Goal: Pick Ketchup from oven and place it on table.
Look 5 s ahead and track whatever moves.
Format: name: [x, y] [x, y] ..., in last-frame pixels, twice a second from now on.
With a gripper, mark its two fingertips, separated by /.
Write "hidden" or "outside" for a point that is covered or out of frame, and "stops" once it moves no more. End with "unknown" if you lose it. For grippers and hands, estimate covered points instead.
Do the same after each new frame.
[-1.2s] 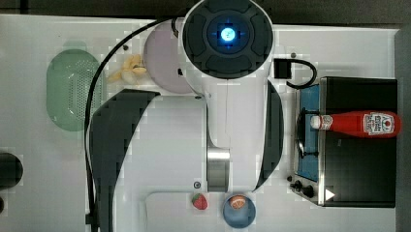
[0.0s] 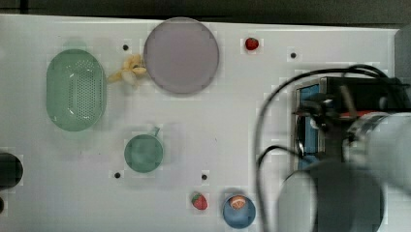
red ketchup bottle: [358, 124] [358, 124] [358, 124] [359, 123] [364, 123] [375, 118] [358, 91] [300, 80] [238, 109] hidden hidden
gripper: [330, 156]/[312, 114] [385, 165]/[380, 127] [392, 147]/[390, 111] [361, 137]/[360, 105] [366, 131]/[366, 108] [370, 140]/[370, 116] [368, 115]/[364, 86] [292, 78]/[277, 47] [215, 113]/[197, 95] [219, 135]/[205, 121] [226, 137]/[210, 119]

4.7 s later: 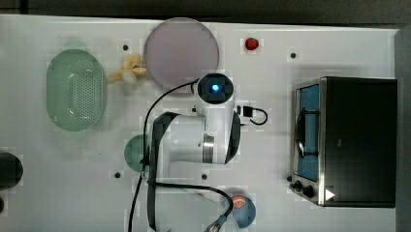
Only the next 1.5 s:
gripper: [221, 134]/[208, 120] [228, 135]/[211, 115] [225, 135]/[204, 113] [264, 90]/[227, 49]

